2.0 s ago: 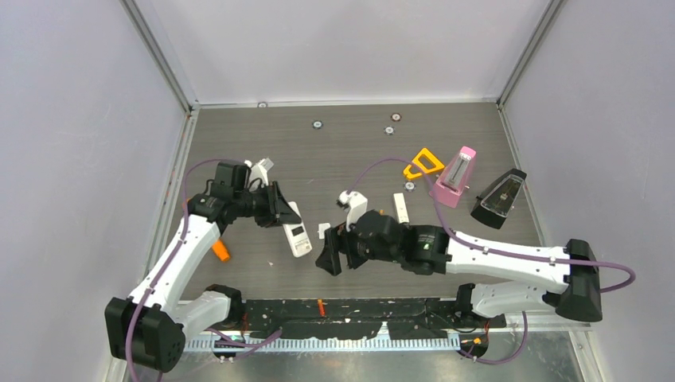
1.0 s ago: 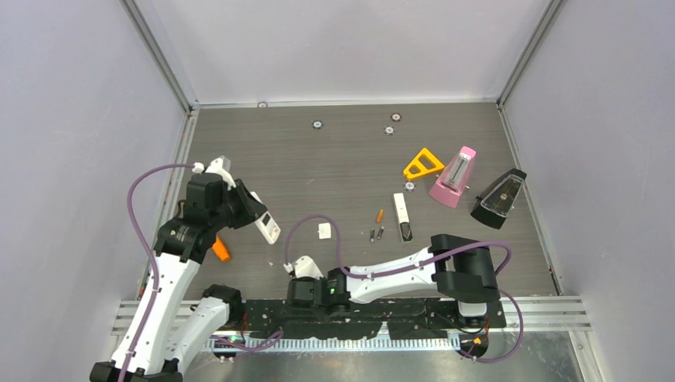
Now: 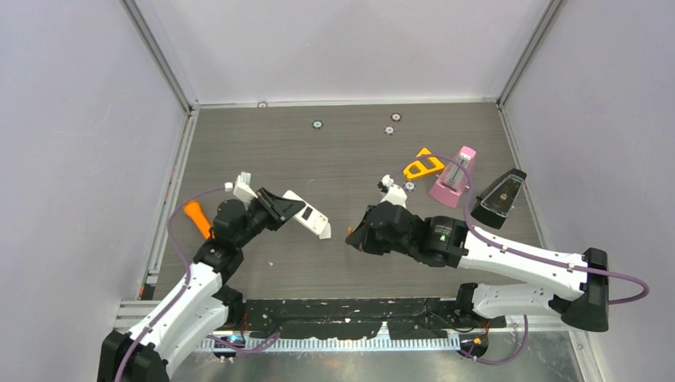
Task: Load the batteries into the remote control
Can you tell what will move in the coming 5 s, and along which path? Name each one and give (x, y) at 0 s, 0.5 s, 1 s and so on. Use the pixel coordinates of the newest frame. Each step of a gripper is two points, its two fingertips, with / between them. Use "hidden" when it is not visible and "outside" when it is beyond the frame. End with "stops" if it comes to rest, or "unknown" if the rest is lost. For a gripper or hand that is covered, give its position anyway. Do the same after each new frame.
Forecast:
white remote control: (307, 212) (310, 203) (309, 203) (308, 203) (308, 204) (308, 204) (309, 203) (319, 211) (322, 214) stops
orange battery: (350, 231) (332, 218) (327, 217) (325, 217) (325, 218) (326, 218) (326, 216) (333, 229) hidden hidden hidden
robot's left gripper: (300, 204)/(302, 202) (303, 195)/(305, 192) (303, 195)/(305, 193) (303, 195)/(304, 193) (303, 195)/(304, 193) (303, 196)/(304, 194) (303, 195)/(305, 193) (315, 202)/(316, 200) (326, 211)/(326, 208) stops
robot's right gripper: (349, 240)/(351, 240) (335, 219)/(337, 220) (328, 220)/(330, 221) (326, 219)/(328, 220) (321, 219)/(326, 223) (318, 216)/(329, 224) (314, 209)/(340, 226) (330, 218)/(357, 214) (328, 234)/(351, 220) (326, 239)/(347, 225) (326, 243)/(347, 229)

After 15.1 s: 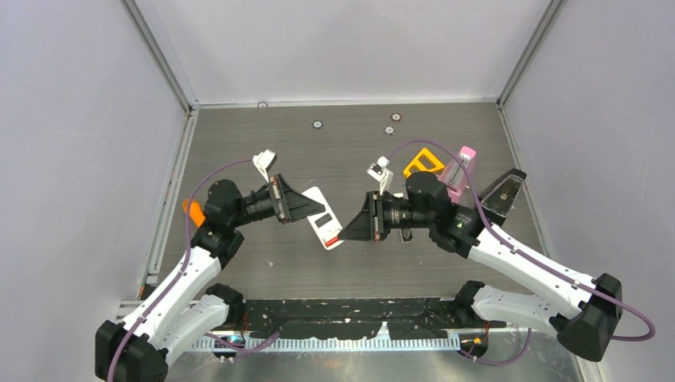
white remote control: (324, 218) (324, 218) (320, 219) (310, 221) (306, 223) (307, 219) (308, 217) (309, 219) (310, 221) (316, 223) (326, 228)
orange battery: hidden hidden hidden hidden hidden hidden hidden hidden hidden (359, 198) (356, 212)
robot's left gripper: (324, 208)/(324, 206) (324, 208)/(324, 206) (319, 209)/(319, 209) (306, 211)/(308, 211) (302, 213)/(304, 212) (304, 208)/(305, 208) (305, 208)/(307, 208) (305, 209)/(307, 208) (306, 211)/(308, 211) (312, 213)/(314, 212) (326, 221)/(328, 219)
robot's right gripper: (341, 235)/(342, 235) (336, 235)/(348, 231) (340, 233)/(353, 229) (365, 220)/(379, 219) (381, 224)/(389, 224) (380, 217)/(386, 218) (377, 217)/(384, 218) (377, 217)/(379, 217) (373, 217)/(379, 217) (374, 218)/(376, 217) (363, 205)/(365, 203)

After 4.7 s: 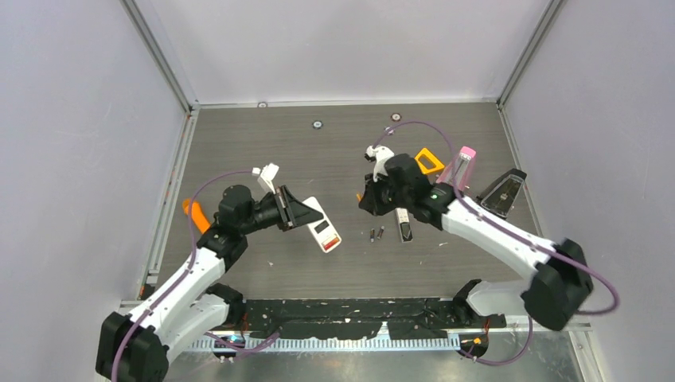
white remote control: (321, 225) (331, 232) (341, 239) (345, 241) (346, 241) (347, 241) (348, 241) (348, 241) (347, 238) (351, 221) (343, 208)
orange battery: (330, 244) (338, 252) (346, 261) hidden hidden hidden hidden hidden (352, 260) (359, 243) (356, 226)
orange battery: (359, 198) (354, 225) (349, 253) hidden hidden hidden hidden hidden (352, 255) (358, 239) (354, 222)
robot's left gripper: (320, 215)/(321, 214) (337, 223)/(338, 222) (350, 230)/(350, 229) (352, 231)/(352, 230) (353, 231)/(353, 229) (353, 231)/(353, 229) (354, 231)/(354, 229) (354, 231)/(354, 229) (355, 229)/(355, 227) (352, 210)/(352, 208) (339, 195)/(338, 193)
robot's right gripper: (362, 205)/(364, 204) (365, 225)/(366, 222) (356, 245)/(356, 242) (357, 255)/(357, 252) (358, 258)/(357, 255) (359, 258)/(358, 255) (359, 259)/(358, 255) (359, 261)/(357, 248) (363, 265)/(366, 230) (364, 209)/(395, 194) (355, 210)/(375, 223)

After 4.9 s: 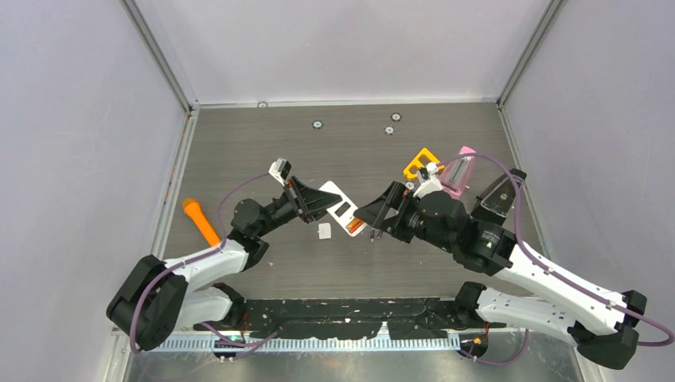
white remote control: (344, 209) (338, 204) (337, 203) (337, 203) (335, 202) (334, 202) (332, 204) (326, 210) (321, 216) (320, 222) (316, 223)
orange battery: (356, 227) (352, 217) (352, 217) (352, 216) (351, 215) (350, 215) (348, 217) (340, 224) (334, 229) (332, 232) (329, 234)
orange battery: (354, 223) (349, 214) (349, 214) (349, 213) (348, 212) (346, 212) (345, 214) (337, 220) (331, 226) (330, 229) (327, 231)
robot's left gripper: (341, 197)/(340, 195) (332, 192)/(331, 190) (331, 191)/(329, 189) (332, 192)/(331, 190) (330, 189)/(328, 187) (329, 188)/(327, 186) (328, 188)/(326, 186) (321, 191)/(319, 188) (319, 200)/(317, 196) (317, 208)/(315, 204) (312, 208)/(311, 205)
robot's right gripper: (356, 212)/(377, 223) (358, 199)/(368, 219) (357, 198)/(363, 216) (354, 201)/(359, 213) (354, 199)/(360, 209) (351, 199)/(359, 207) (349, 202)/(358, 206) (340, 209)/(352, 211) (339, 216)/(355, 212) (340, 222)/(365, 213) (344, 220)/(374, 210)

